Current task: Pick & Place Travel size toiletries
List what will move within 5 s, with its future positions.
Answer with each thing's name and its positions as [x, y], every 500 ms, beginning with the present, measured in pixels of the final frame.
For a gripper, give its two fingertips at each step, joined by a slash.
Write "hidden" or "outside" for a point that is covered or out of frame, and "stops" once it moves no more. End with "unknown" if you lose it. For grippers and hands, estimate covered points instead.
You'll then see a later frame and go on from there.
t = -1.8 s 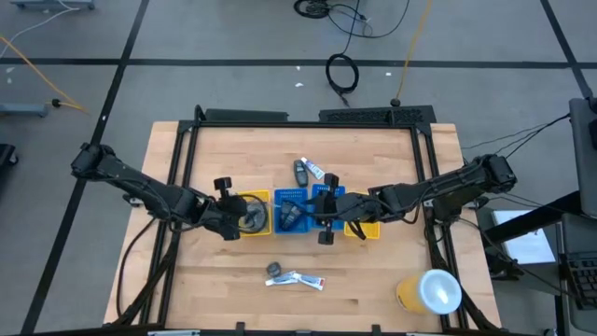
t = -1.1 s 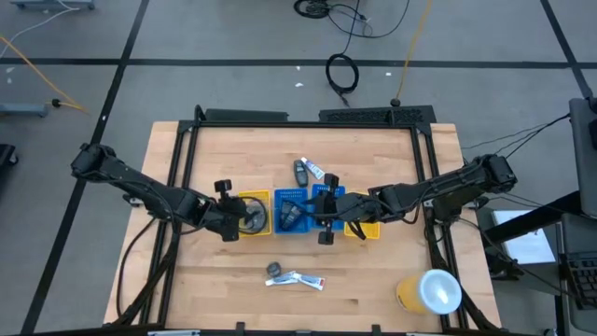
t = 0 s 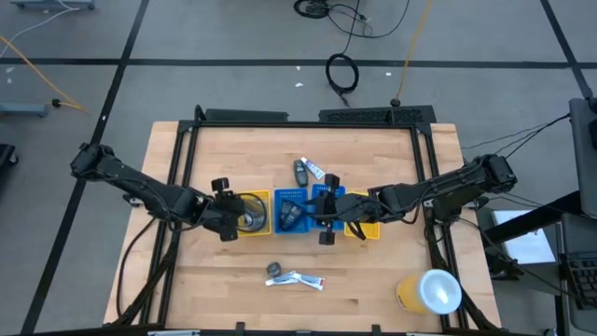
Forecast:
small gray bottle: [273, 270] [273, 270] [273, 270] [273, 270] [273, 270] [273, 270] [276, 269] [278, 267] [279, 265] [280, 261] [284, 246]
robot's left gripper: [242, 200]/[243, 211] [233, 198]/[236, 209] [258, 236]/[258, 248] [265, 260]/[264, 272] [269, 260]/[269, 271] [270, 264]/[270, 276] [274, 262]/[276, 273] [280, 259]/[282, 270] [282, 256]/[284, 267] [282, 256]/[284, 260] [283, 250]/[284, 255]

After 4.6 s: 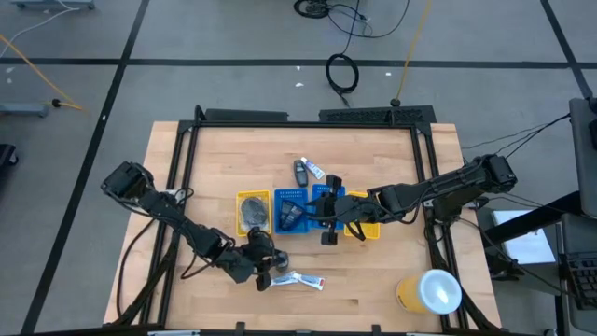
small gray bottle: [281, 260] [285, 242] [290, 224] [290, 221] [291, 220] [294, 216] [298, 207] [307, 200] [318, 195] [319, 199] [318, 204]
robot's left gripper: [283, 256]/[284, 260] [284, 247]/[285, 252] [291, 225]/[292, 231] [295, 222]/[296, 227] [300, 217]/[300, 223] [299, 213]/[300, 219] [296, 201]/[299, 216] [289, 189]/[294, 203] [284, 171]/[291, 183] [285, 166]/[291, 178] [285, 165]/[291, 177]
robot's right gripper: [305, 211]/[306, 204] [305, 220]/[305, 213] [303, 228]/[303, 221] [298, 227]/[297, 212] [289, 229]/[288, 213] [289, 224]/[288, 212] [293, 217]/[293, 204] [312, 204]/[314, 193] [320, 199]/[324, 189] stops

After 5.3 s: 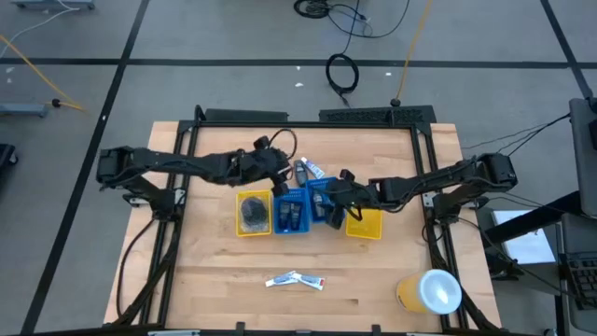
robot's left gripper: [287, 156]/[292, 167] [289, 152]/[296, 160] [289, 164]/[296, 167] [289, 169]/[296, 172] [291, 170]/[298, 174] [293, 171]/[300, 175] [293, 172]/[299, 176] [293, 171]/[300, 176] [295, 174]/[301, 179] stops
robot's right gripper: [317, 203]/[321, 191] [313, 212]/[316, 200] [313, 212]/[316, 199] [315, 181]/[320, 170] [320, 165]/[326, 157] [312, 166]/[316, 162] [310, 174]/[313, 170] [310, 178]/[310, 176] stops

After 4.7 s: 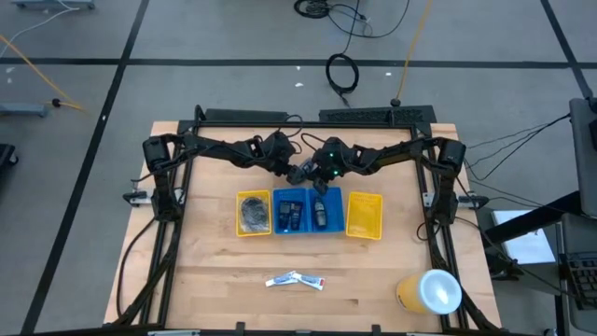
small gray bottle: [302, 172] [302, 172] [302, 172] [303, 171] [303, 168] [305, 165] [307, 162] [307, 159] stops
white and blue toothpaste tube: [315, 168] hidden hidden hidden hidden hidden hidden hidden hidden hidden [327, 166]
robot's left gripper: [296, 173]/[302, 178] [297, 174]/[303, 179] [296, 174]/[304, 181] [297, 180]/[303, 185] [295, 179]/[301, 184] [294, 179]/[298, 183] [293, 176]/[293, 177] [292, 162]/[293, 163] stops
robot's right gripper: [306, 177]/[307, 175] [306, 178]/[307, 176] [305, 177]/[306, 175] [306, 177]/[307, 175] [308, 178]/[308, 176] [307, 177]/[308, 175] [308, 178]/[309, 176] [308, 170]/[309, 168] [312, 163]/[315, 152] [315, 159]/[320, 146] [315, 157]/[319, 145]

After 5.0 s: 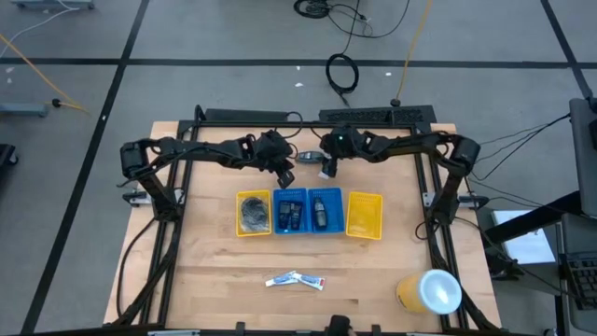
small gray bottle: [310, 158] [307, 159] [306, 160] [306, 151] [317, 161] [323, 187] [327, 195] [330, 203] [331, 209] stops
robot's left gripper: [292, 166]/[293, 167] [293, 165]/[293, 166] [293, 166]/[293, 167] [292, 166]/[293, 167] [293, 178]/[293, 180] [290, 181]/[290, 183] [290, 190]/[291, 192] [293, 190]/[293, 192] [293, 191]/[293, 193] [284, 241]/[284, 243] [270, 279]/[270, 280]
robot's right gripper: [315, 157]/[319, 145] [309, 162]/[312, 150] [307, 166]/[309, 157] [307, 159]/[310, 149] [322, 168]/[325, 157] [333, 199]/[337, 187] [334, 211]/[340, 201] [332, 213]/[338, 204] [327, 215]/[335, 202] [324, 215]/[330, 203] [319, 215]/[325, 203]

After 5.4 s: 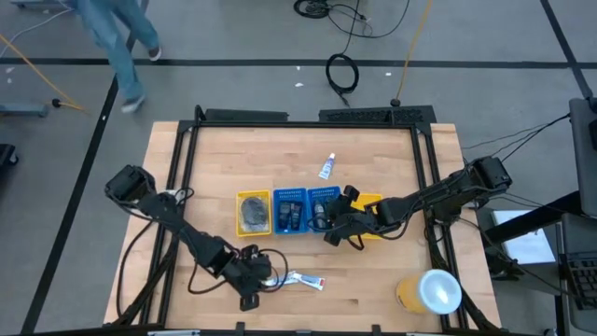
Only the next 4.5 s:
white and blue toothpaste tube: [282, 279] [282, 279] [282, 279] [280, 279] [280, 265] [283, 244] [286, 228] [286, 225] stops
robot's left gripper: [266, 281]/[266, 288] [267, 279]/[267, 289] [266, 276]/[267, 285] [264, 279]/[264, 282] [264, 267]/[265, 270] [272, 247]/[273, 250] [276, 227]/[277, 229] [276, 222]/[277, 225] stops
robot's right gripper: [319, 215]/[325, 203] [319, 215]/[324, 203] [319, 215]/[324, 203] [319, 215]/[324, 203] [319, 215]/[324, 203] [306, 228]/[309, 215] [302, 228]/[305, 215] [301, 226]/[303, 215] [300, 221]/[302, 213] [298, 221]/[298, 218]

